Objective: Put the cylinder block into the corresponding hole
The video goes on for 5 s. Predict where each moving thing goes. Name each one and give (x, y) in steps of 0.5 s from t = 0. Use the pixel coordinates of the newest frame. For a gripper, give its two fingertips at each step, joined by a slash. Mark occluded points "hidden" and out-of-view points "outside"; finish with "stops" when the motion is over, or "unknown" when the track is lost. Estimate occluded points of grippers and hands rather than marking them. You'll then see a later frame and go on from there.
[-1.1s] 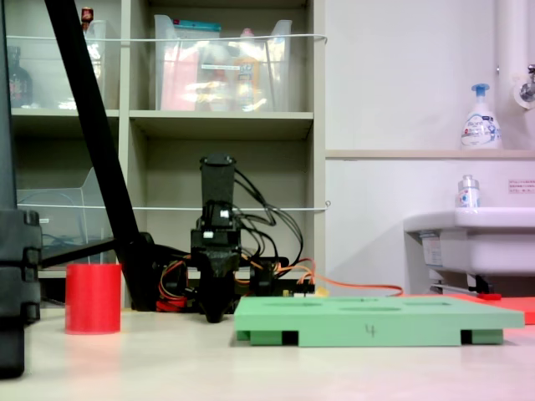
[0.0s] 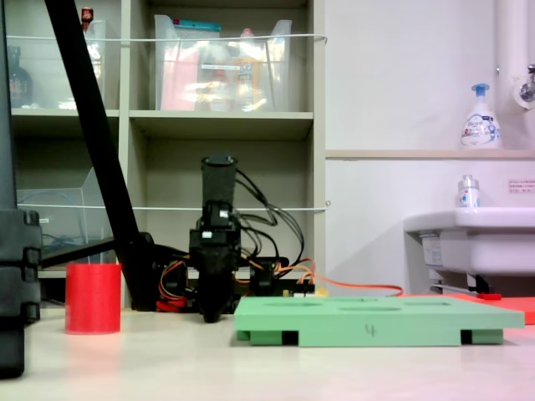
red cylinder block: (93, 298) (93, 298) (93, 298) (93, 298) (92, 298) (89, 298) (83, 288) (128, 233) (262, 183) (344, 236) (378, 275)
black robot gripper: (211, 319)/(211, 322) (195, 271)/(149, 233) (190, 260)/(139, 254) (171, 266)/(126, 259) (128, 287)/(100, 279) (92, 289)/(80, 282) (92, 277)/(72, 274) (130, 224)/(107, 227) (232, 180)/(295, 178) (314, 230)/(382, 230) (349, 264)/(417, 268)

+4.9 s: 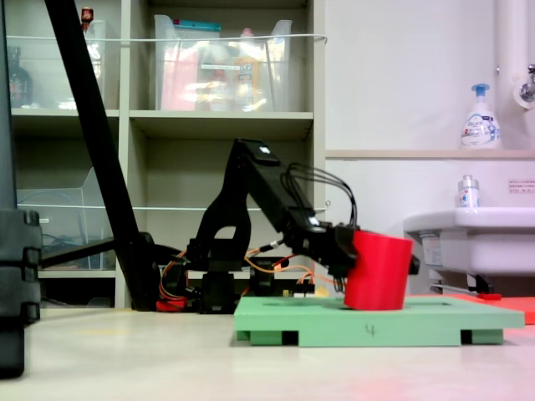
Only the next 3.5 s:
red cylinder block: (378, 272) (377, 283) (372, 296) (368, 303) stops
black robot gripper: (349, 262)/(417, 266) (349, 273)/(416, 278) (333, 268)/(397, 268) (296, 271)/(344, 267) (234, 290)/(246, 288) (212, 319)/(211, 322) stops

